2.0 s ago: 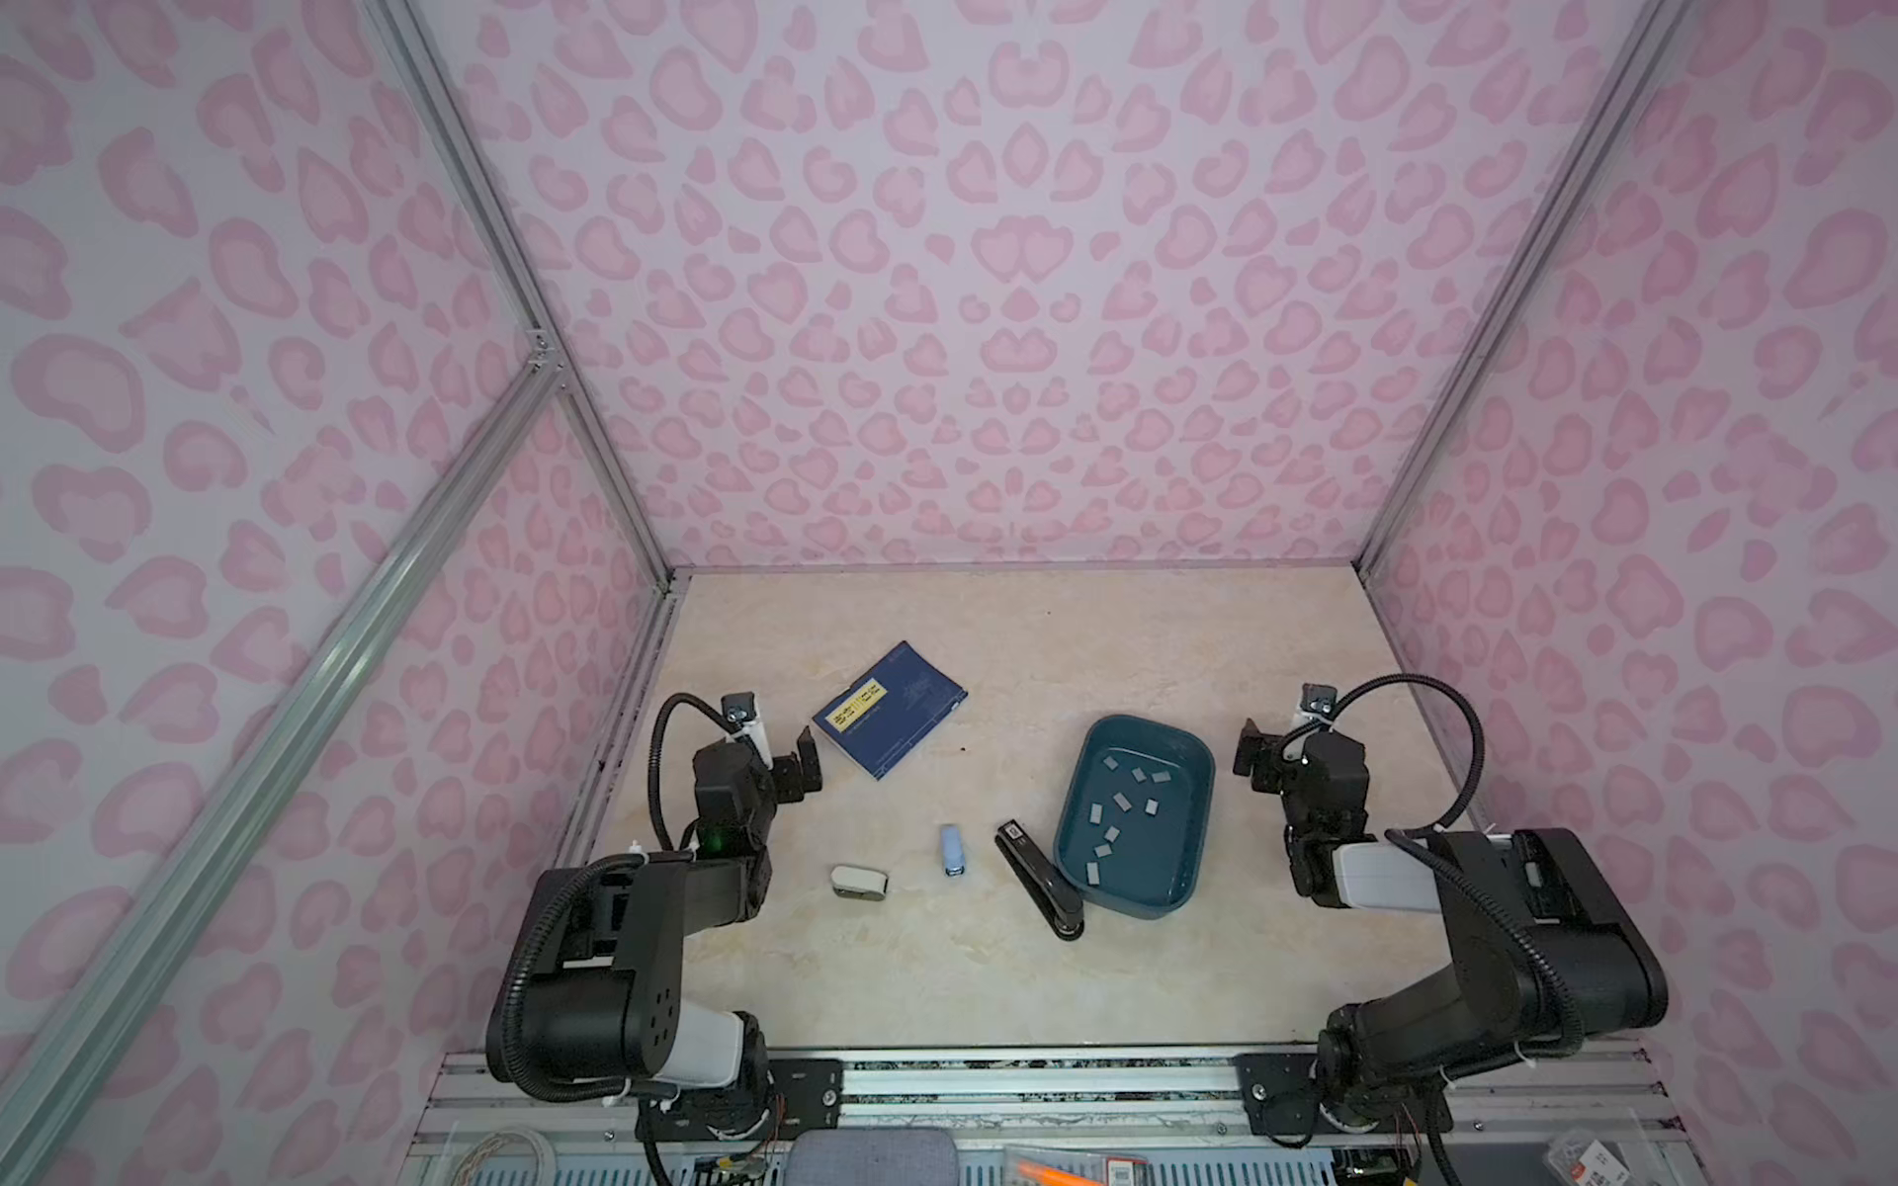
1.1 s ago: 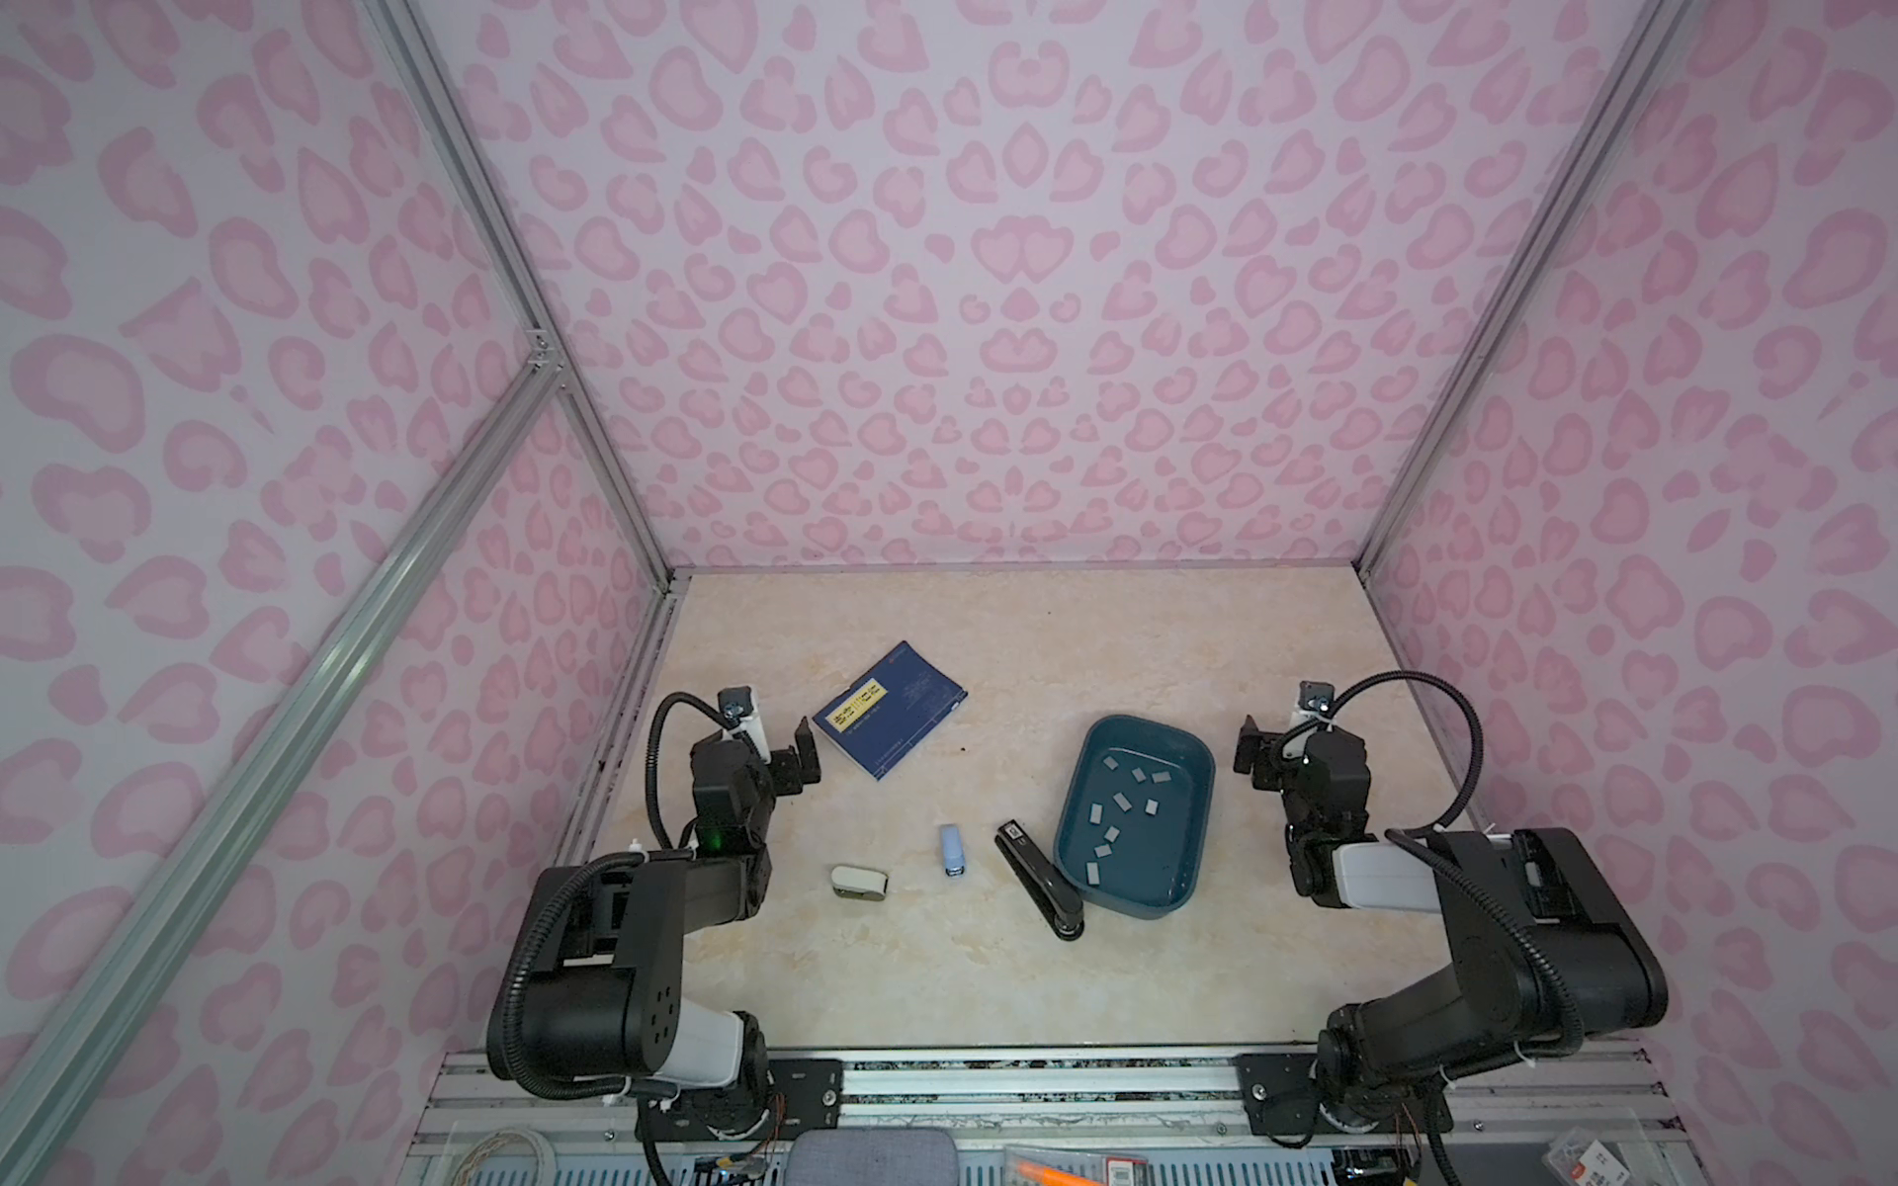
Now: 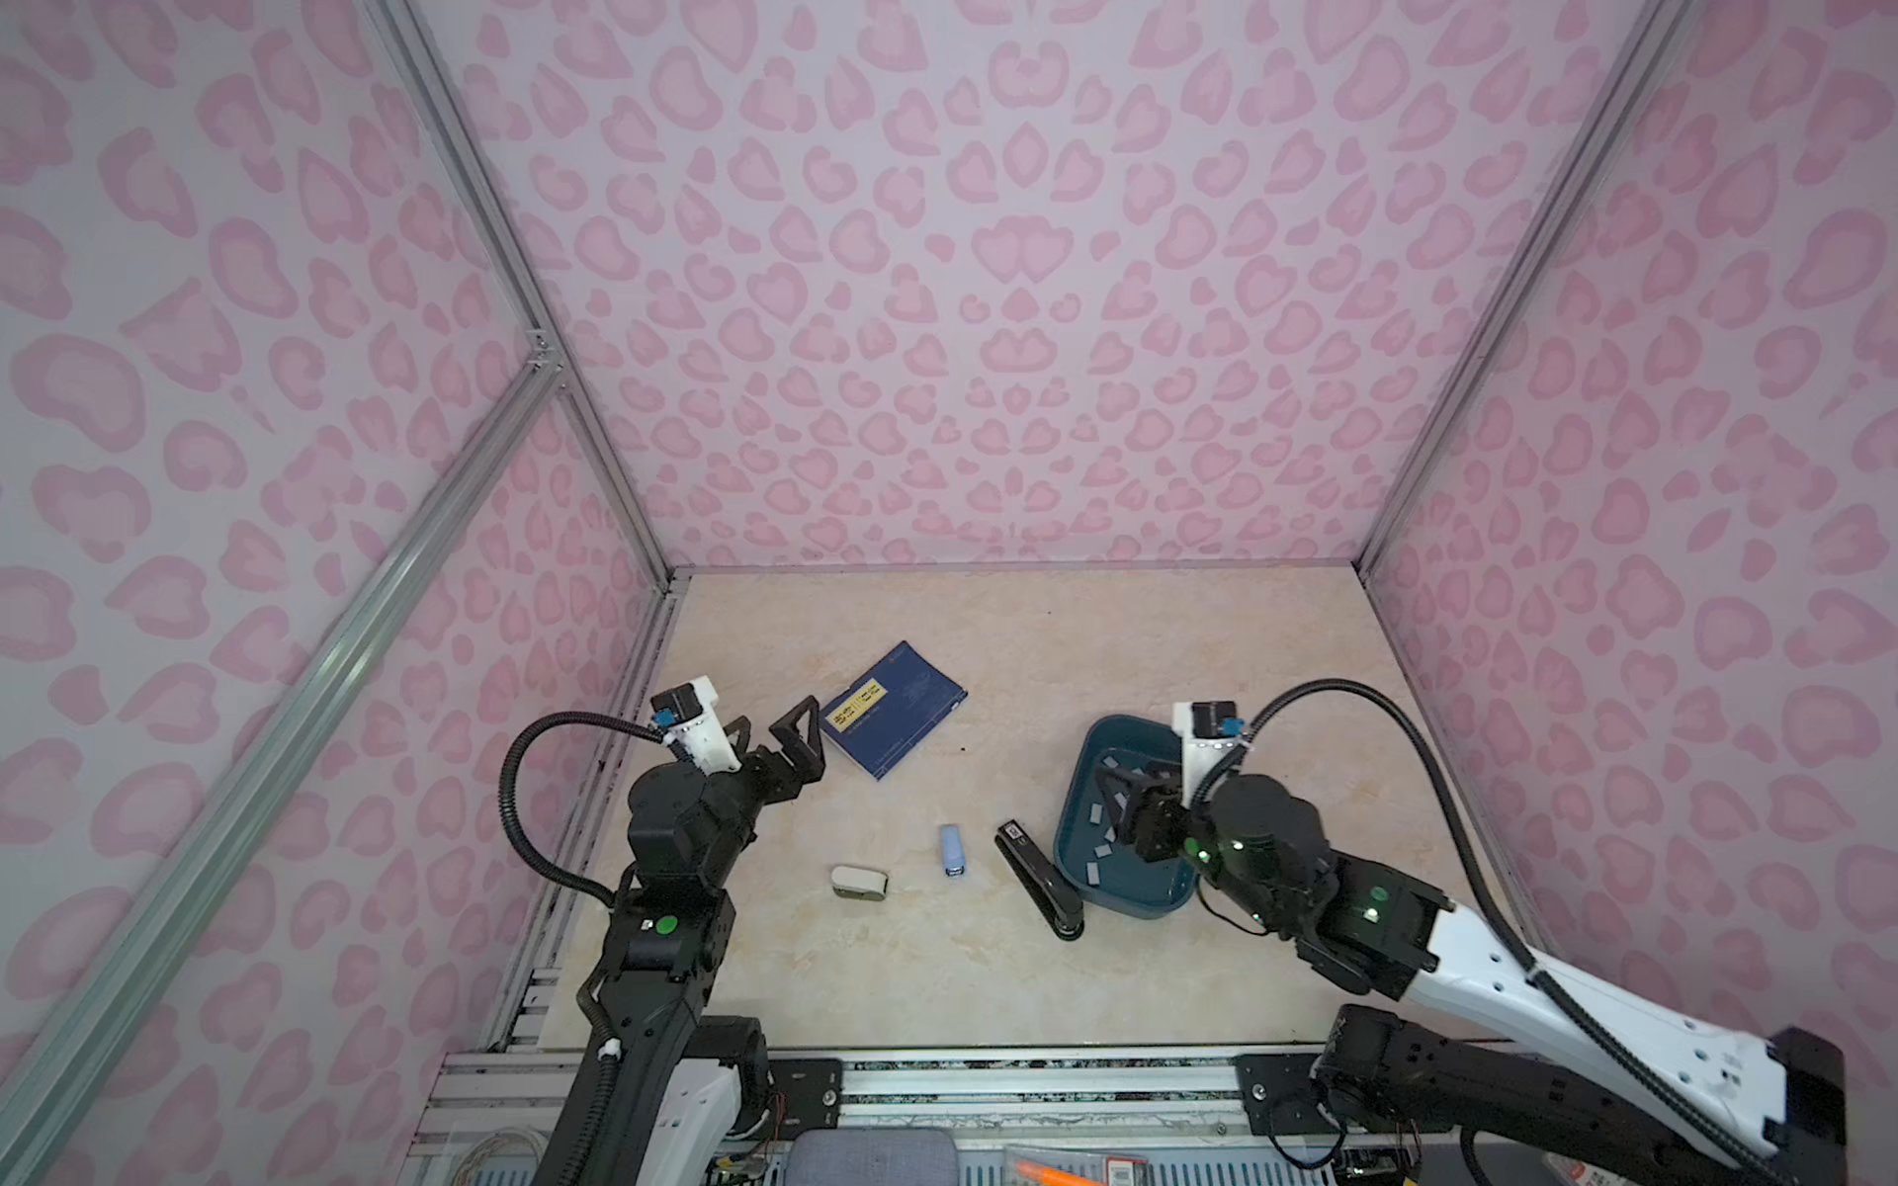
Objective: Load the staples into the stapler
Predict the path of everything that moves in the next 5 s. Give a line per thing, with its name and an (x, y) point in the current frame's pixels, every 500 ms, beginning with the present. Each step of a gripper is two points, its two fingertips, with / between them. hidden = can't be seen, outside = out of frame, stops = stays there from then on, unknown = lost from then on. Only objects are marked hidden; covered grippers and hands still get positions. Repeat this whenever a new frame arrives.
teal tray of staples: (1136, 812) (1136, 812) (1140, 812) (1161, 810) (1200, 800) (1237, 792) stops
robot's left gripper: (750, 719)/(815, 702) (760, 766)/(823, 756) (772, 774)/(834, 765) (788, 774)/(850, 769) (898, 788)/(949, 828) (1019, 839)/(1031, 905) (1053, 853)/(1046, 916) (1071, 873)/(1065, 899) (1079, 877)/(1071, 913) (1088, 886)/(1079, 919) (1089, 885)/(1084, 905)
robot's right gripper: (1100, 767)/(1146, 763) (994, 811)/(1024, 806) (1007, 822)/(1029, 821) (1058, 837)/(1078, 837) (1125, 829)/(1148, 832) (1149, 828)/(1182, 832) (1151, 821)/(1198, 825) (1170, 816)/(1220, 822) (1180, 818)/(1230, 825) stops

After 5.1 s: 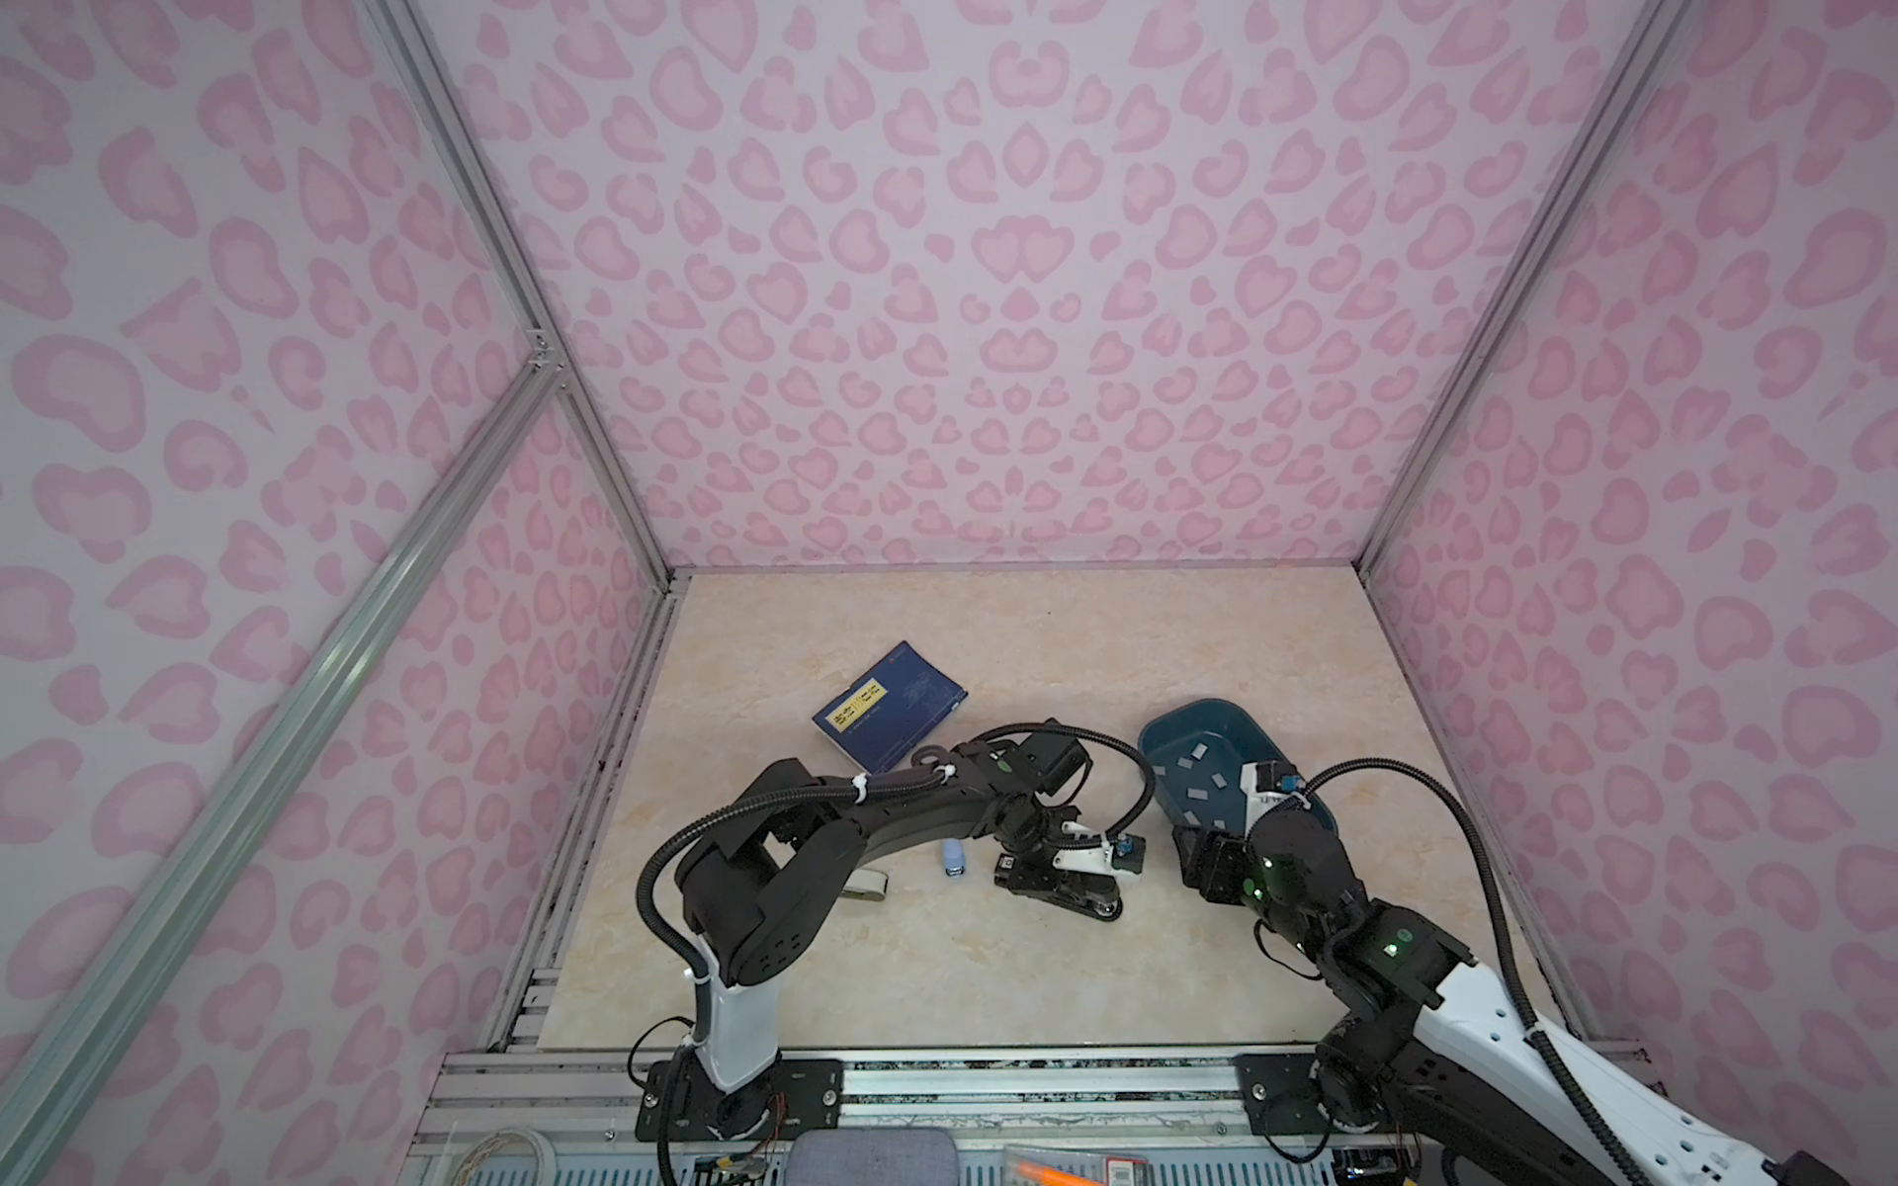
black stapler: (1059, 887) (1056, 847) (1053, 830) stops
robot's left gripper: (1088, 881)/(1083, 901) (1077, 824)/(1077, 847) (1069, 800)/(1071, 824) (1066, 793)/(1068, 817) (1066, 800)/(1067, 824) (1069, 795)/(1070, 819) (1058, 789)/(1059, 813) (1040, 797)/(1041, 822) (1049, 797)/(1047, 833) (1079, 798)/(1074, 850) (1081, 805)/(1080, 829)
robot's right gripper: (1174, 830)/(1223, 837) (1116, 832)/(1154, 832) (1101, 835)/(1114, 836) (1115, 822)/(1136, 826) (1109, 808)/(1127, 810) (1082, 805)/(1087, 807) (1102, 804)/(1104, 805) (1111, 812)/(1112, 813) (1092, 817)/(1094, 818) stops

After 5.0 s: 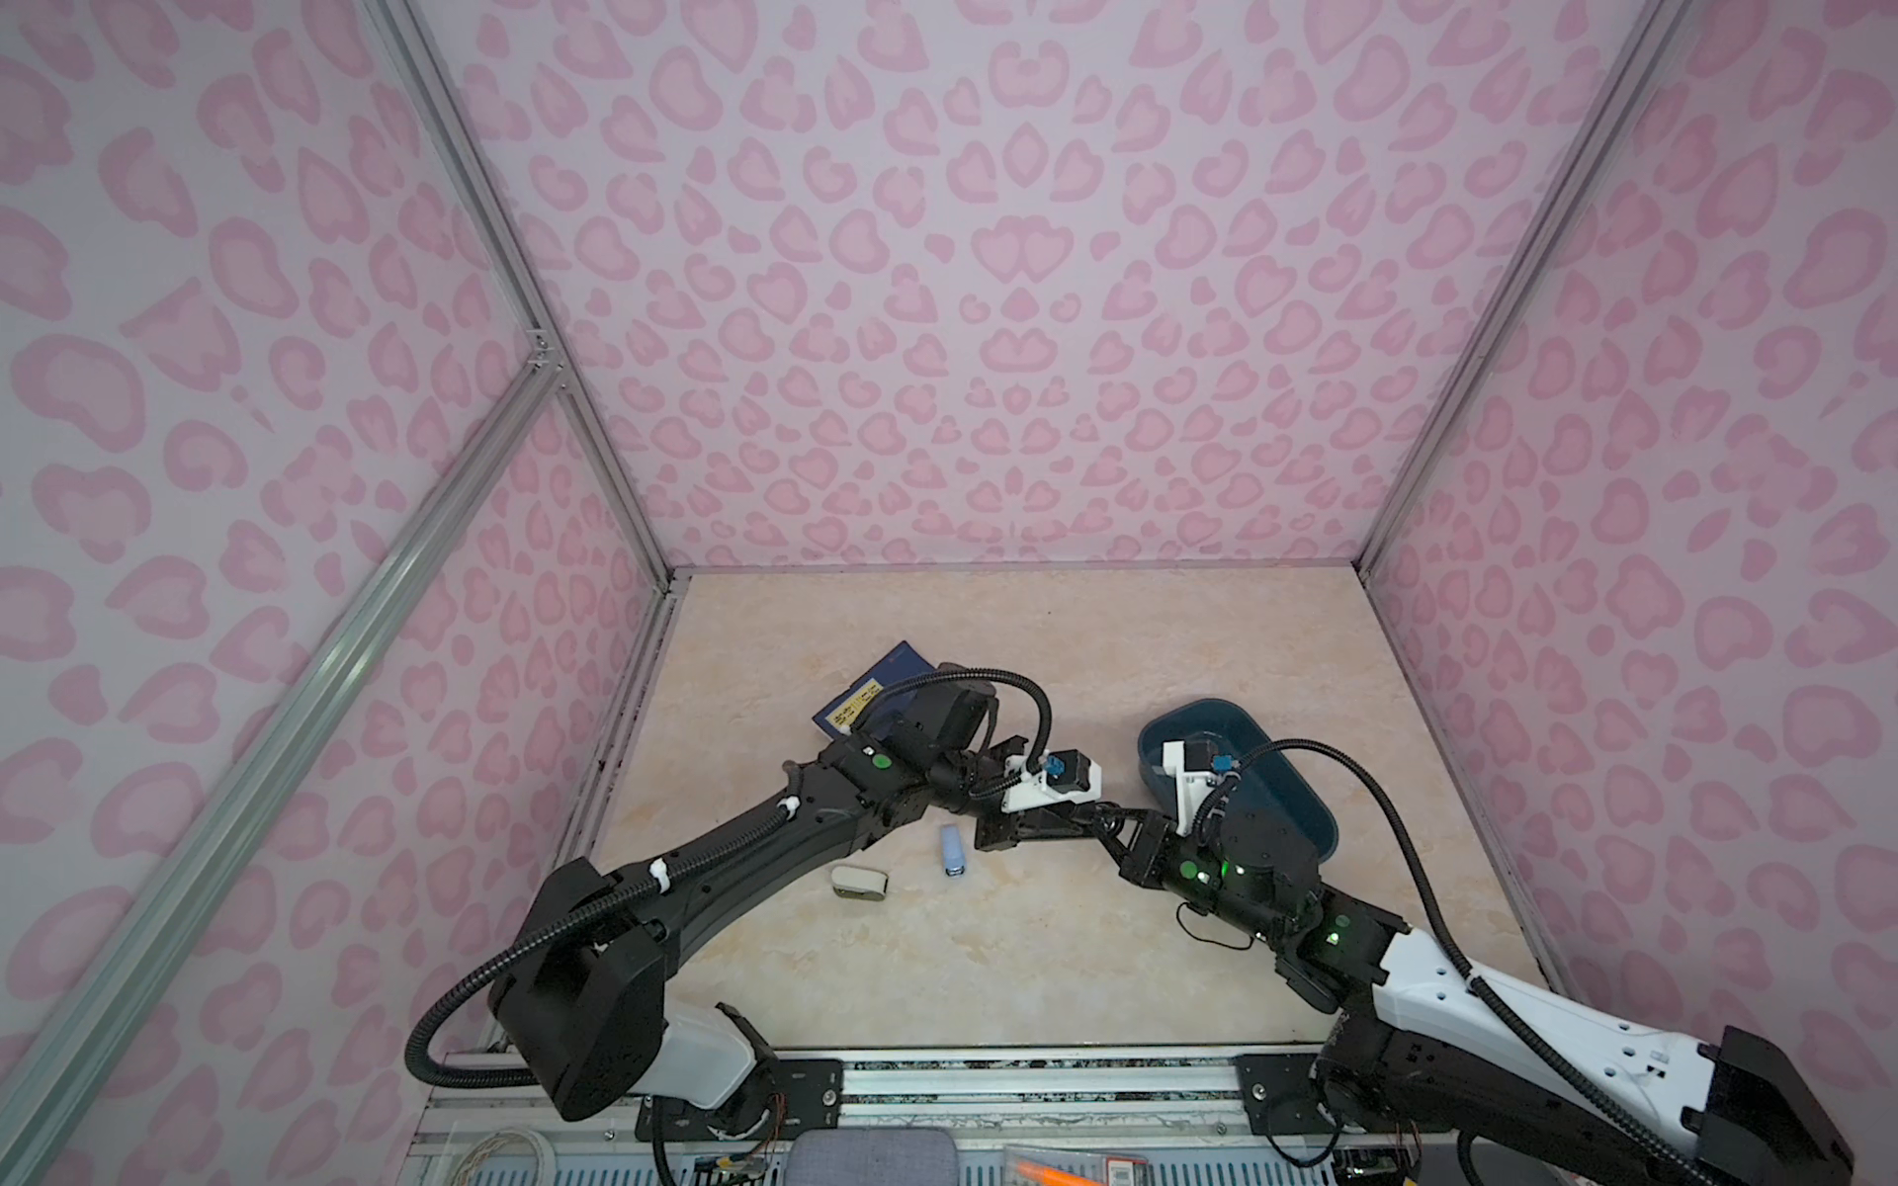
black stapler: (1050, 821) (1050, 827) (1020, 816) (1010, 832) (1000, 852) (1011, 866) (1011, 869) (1002, 854) (1002, 854) (1011, 836) (1053, 812)
robot's left gripper: (1081, 805)/(1080, 829) (1072, 805)/(1071, 830) (1035, 793)/(1037, 816) (1028, 811)/(1028, 835) (1031, 832)/(1027, 857) (1023, 830)/(1019, 855) (1022, 828)/(1017, 854) (985, 797)/(981, 824) (931, 789)/(929, 817) (910, 759)/(910, 784) (894, 700)/(905, 729)
robot's right gripper: (1085, 814)/(1087, 815) (1104, 817)/(1105, 818) (1123, 804)/(1161, 803) (1082, 819)/(1101, 800) (1033, 853)/(1042, 835) (1025, 879)/(1035, 856) (1023, 880)/(1029, 868) (1030, 880)/(1033, 873) (1049, 886)/(1054, 877) (1074, 873)/(1078, 864) (1105, 862)/(1111, 854)

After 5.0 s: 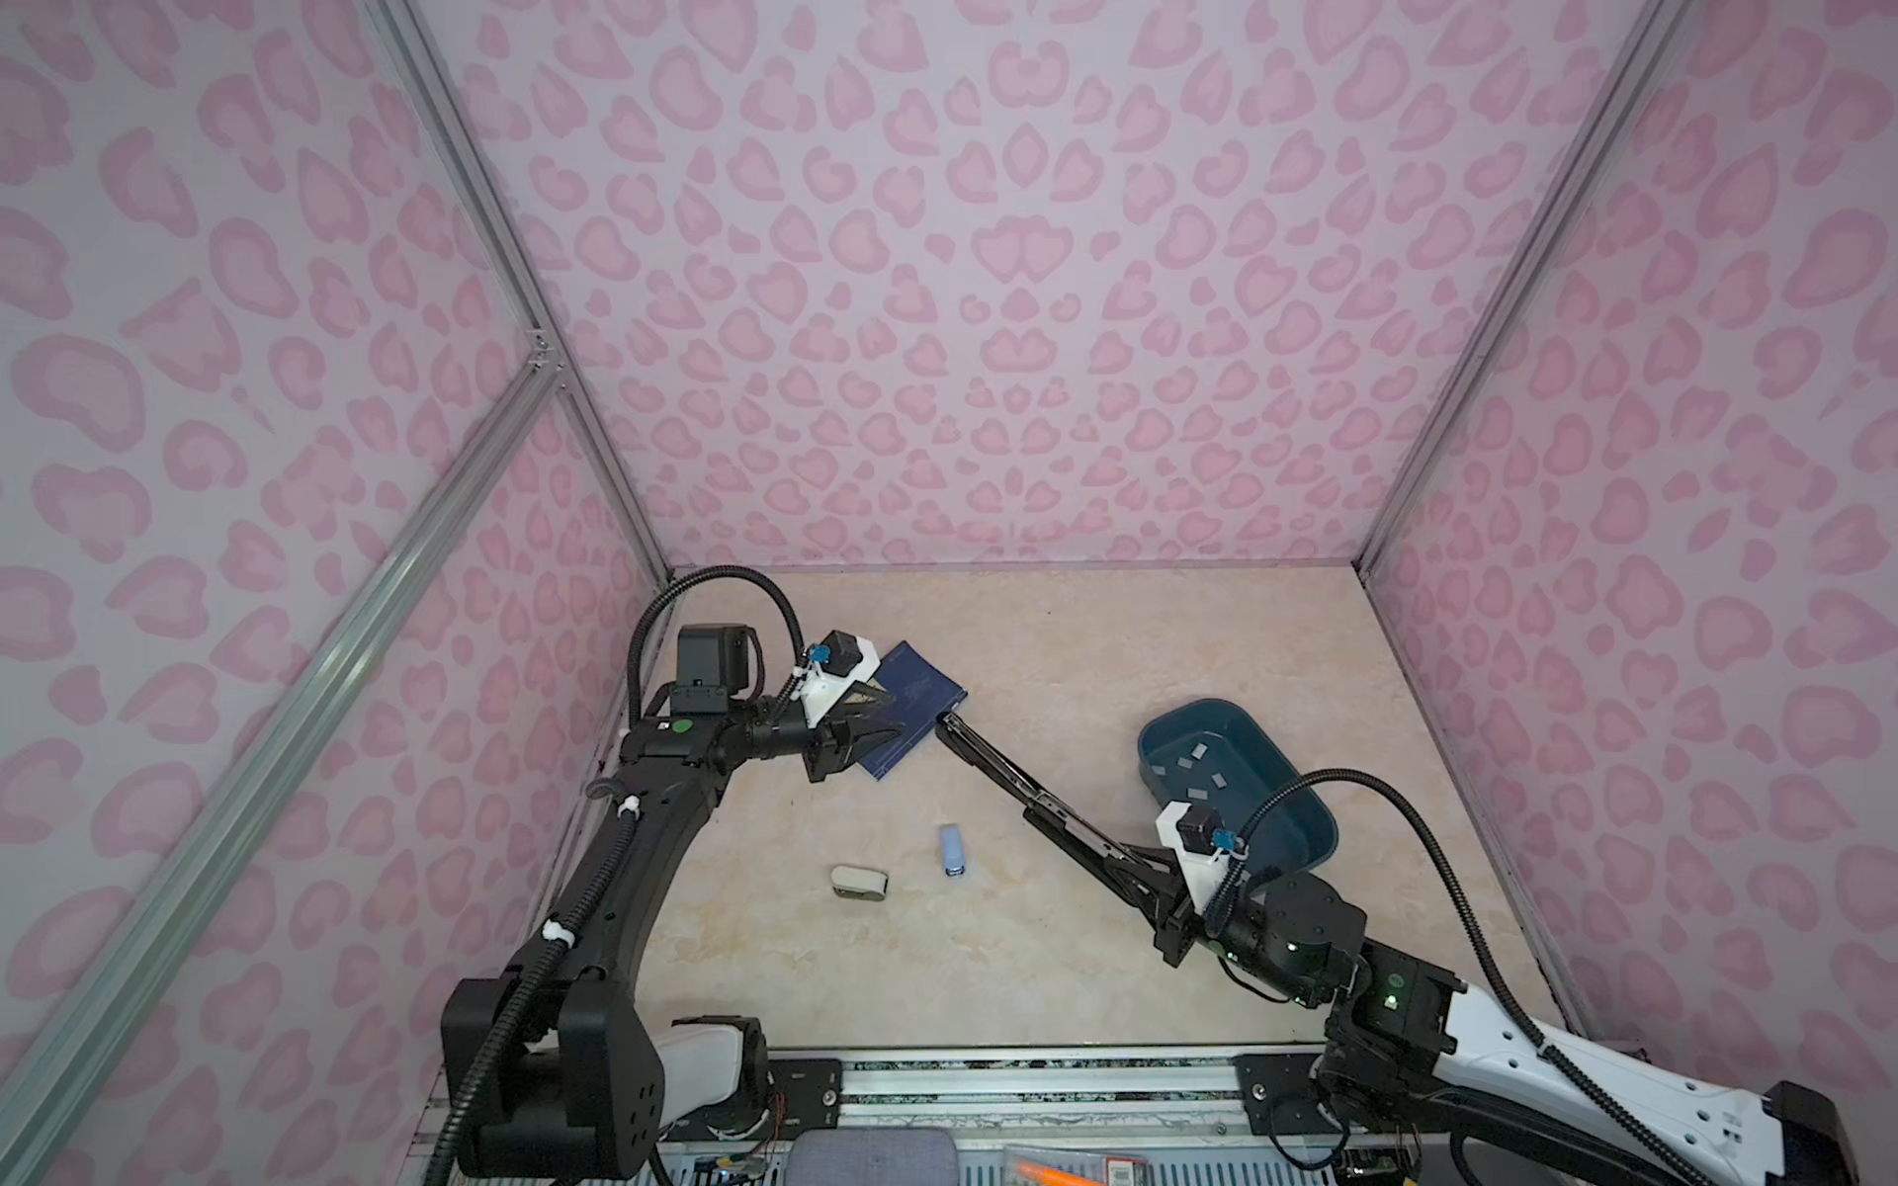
robot's left gripper: (894, 700)/(905, 729) (813, 645)/(857, 670) (772, 689)/(840, 676) (762, 710)/(825, 678) (848, 736)/(914, 731) (840, 788)/(912, 784) (813, 782)/(886, 770) (809, 763)/(885, 756) (803, 742)/(882, 734) (879, 682)/(934, 737) (952, 791)/(943, 850)
robot's right gripper: (1105, 862)/(1111, 854) (1109, 843)/(1116, 839) (1094, 818)/(1103, 815) (1084, 823)/(1092, 821) (1078, 833)/(1107, 823) (972, 867)/(1019, 838) (964, 872)/(1005, 846) (960, 894)/(1007, 859) (957, 868)/(1002, 841) (991, 880)/(1034, 853) (998, 882)/(1040, 855)

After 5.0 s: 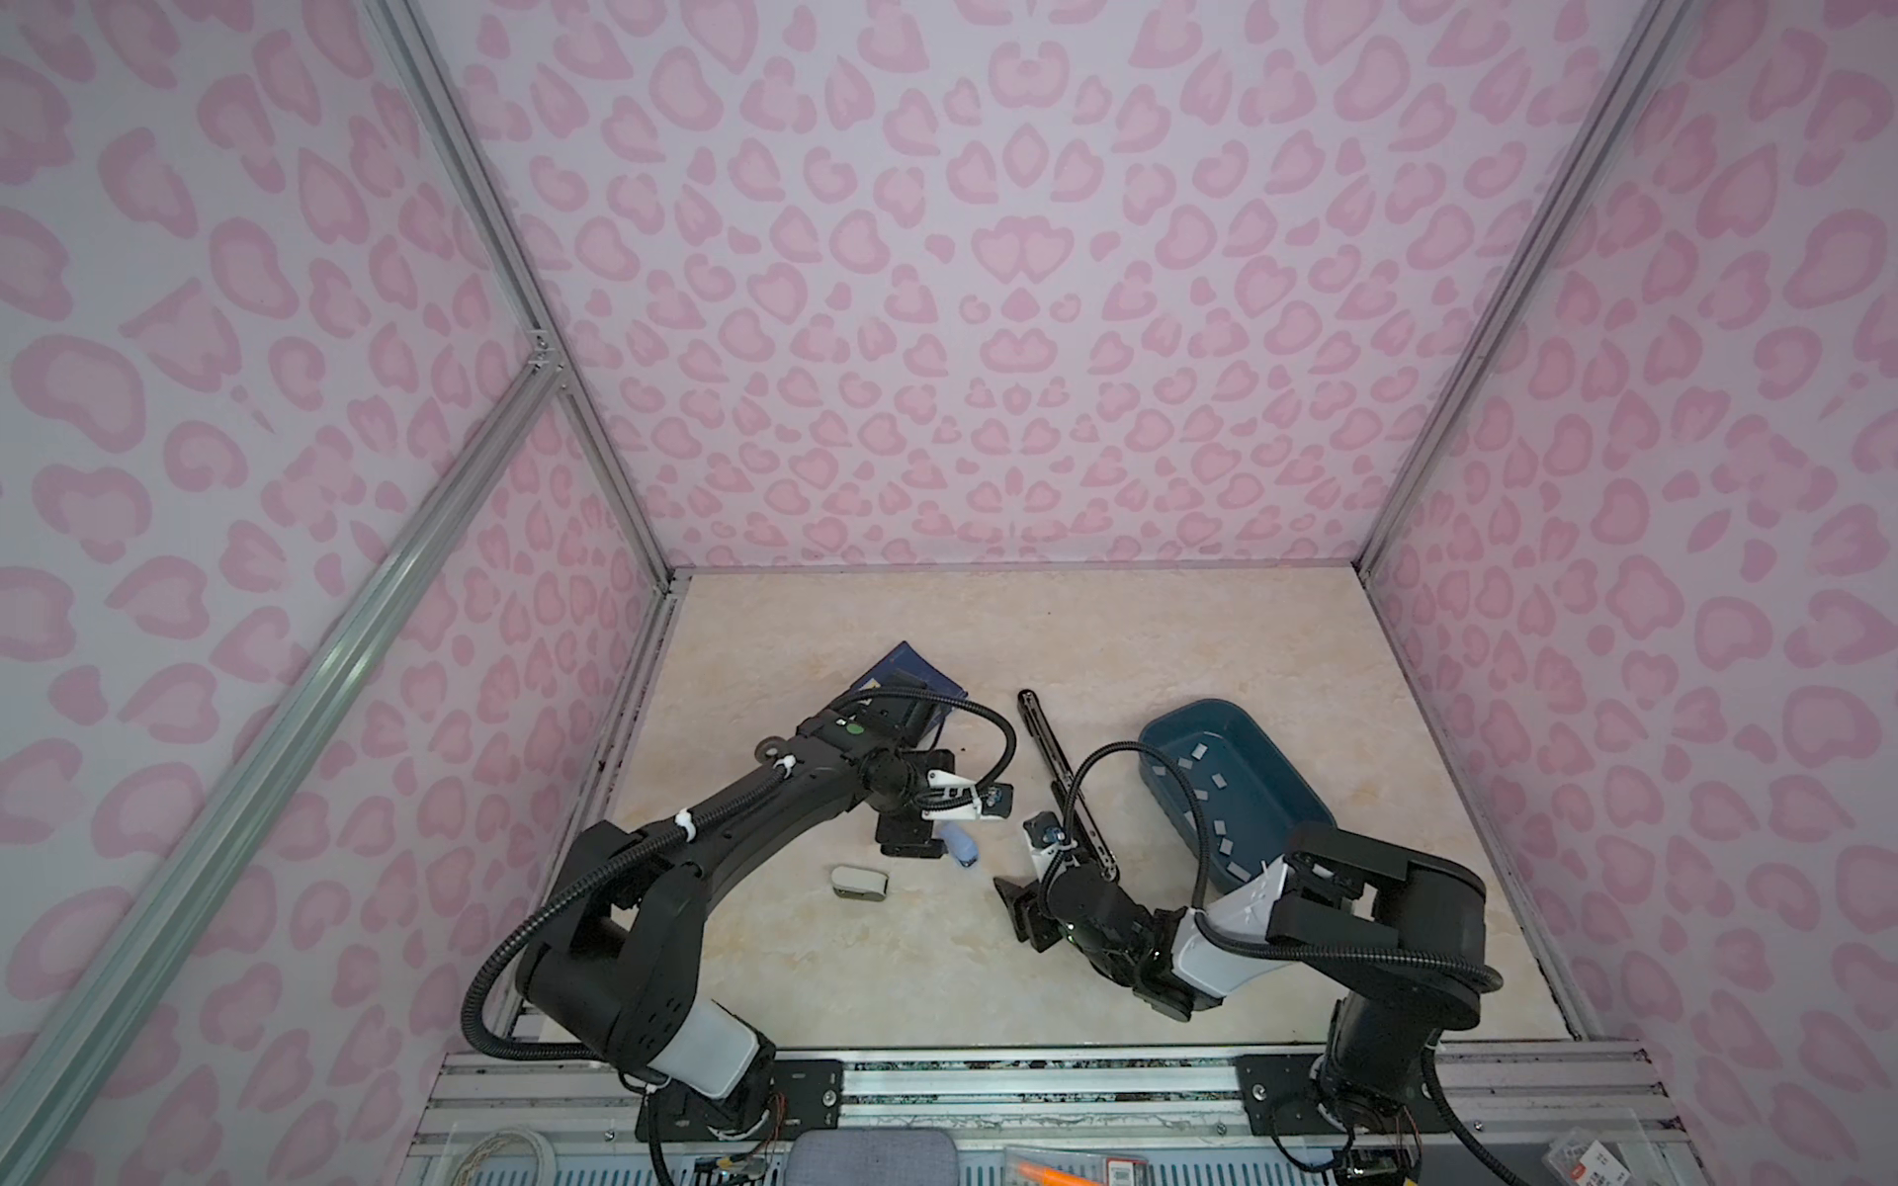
small light blue stapler: (958, 842) (958, 842) (958, 842) (958, 842) (975, 808) (982, 792) stops
robot's left gripper: (952, 791)/(943, 850) (977, 816)/(962, 870) (976, 834)/(968, 859) (973, 833)/(966, 859) (984, 807)/(980, 825) (997, 765)/(994, 786) (1002, 768)/(999, 790) (1003, 774)/(1000, 795) (1009, 785)/(1005, 807) (1000, 769)/(997, 791) (1000, 769)/(997, 791)
robot's right gripper: (998, 882)/(1040, 855) (1008, 882)/(1049, 857) (1014, 879)/(1056, 855) (1016, 877)/(1058, 854) (1020, 863)/(1061, 842) (1013, 794)/(1046, 785) (1011, 801)/(1039, 793) (1008, 793)/(1034, 783) (1019, 791)/(1032, 788) (1025, 795)/(1043, 789) (1011, 779)/(1012, 778)

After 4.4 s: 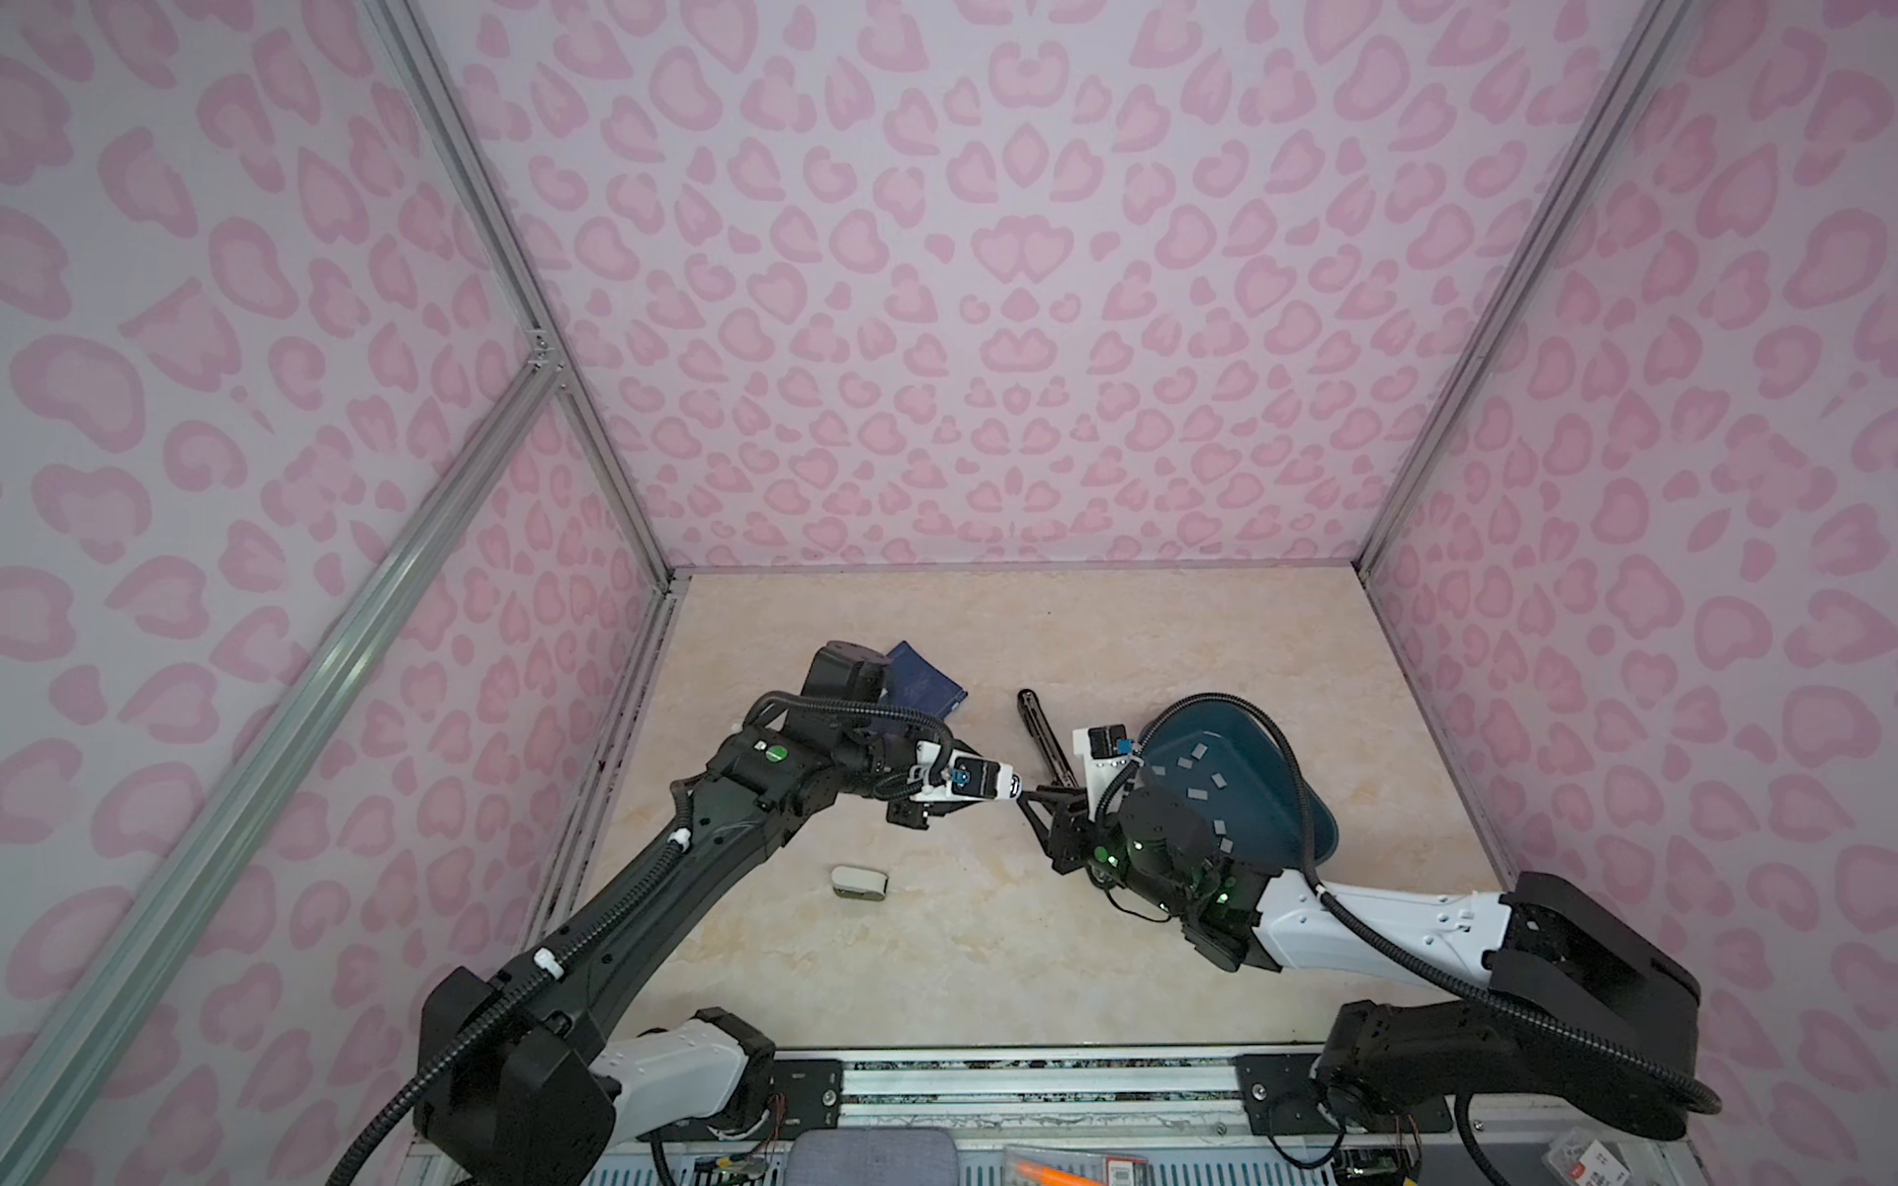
small light blue stapler: (991, 789) (991, 787) (991, 786) (998, 786) (997, 786) (999, 786) (999, 789) (1011, 792) (1035, 801) hidden hidden
robot's left gripper: (1001, 772)/(998, 794) (999, 768)/(996, 790) (1000, 770)/(997, 792) (1019, 781)/(1014, 804) (1016, 775)/(1012, 798) (1021, 778)/(1016, 802) (1023, 780)/(1018, 803) (1026, 758)/(1015, 815) (963, 646)/(990, 710) (823, 661)/(904, 663) (745, 804)/(820, 773)
robot's right gripper: (1019, 796)/(1035, 791) (1024, 778)/(1024, 777) (1006, 787)/(1007, 787) (987, 793)/(987, 792) (1009, 819)/(1026, 802) (985, 820)/(1020, 773) (966, 805)/(984, 776) (980, 799)/(990, 784) (1015, 821)/(1028, 811) (1030, 856)/(1043, 848) (1031, 843)/(1045, 835)

